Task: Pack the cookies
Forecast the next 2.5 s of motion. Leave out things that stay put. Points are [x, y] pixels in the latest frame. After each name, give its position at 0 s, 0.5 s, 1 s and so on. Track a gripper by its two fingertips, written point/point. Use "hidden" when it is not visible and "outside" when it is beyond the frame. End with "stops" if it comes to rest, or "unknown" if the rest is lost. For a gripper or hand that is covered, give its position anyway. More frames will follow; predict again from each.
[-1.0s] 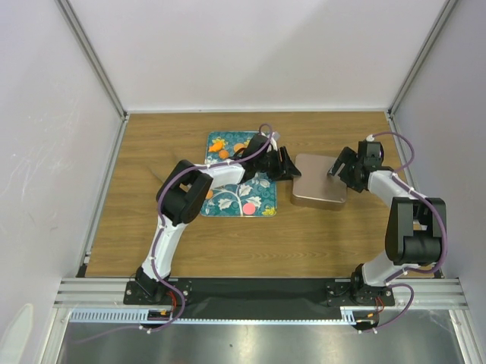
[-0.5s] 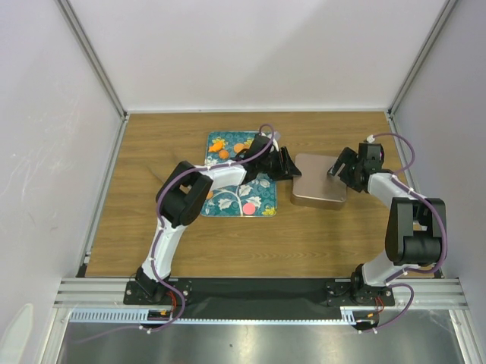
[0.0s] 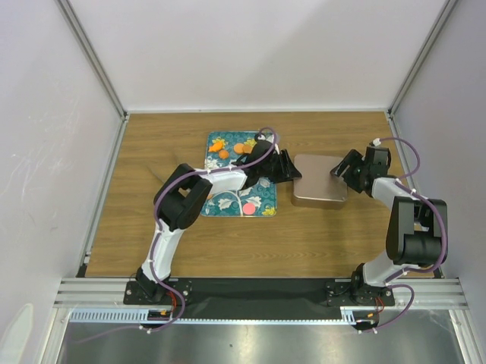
robot's left gripper: [293, 179]/[301, 177] [296, 186]/[304, 183] [296, 188]/[305, 186] [292, 191]/[304, 189] [280, 153]/[293, 152] [234, 173]/[249, 178]
robot's right gripper: [332, 172]/[345, 182] [337, 172]/[351, 185] [339, 169]/[349, 179] [340, 166]/[352, 178] [348, 141]/[367, 157] [334, 173]/[355, 184]

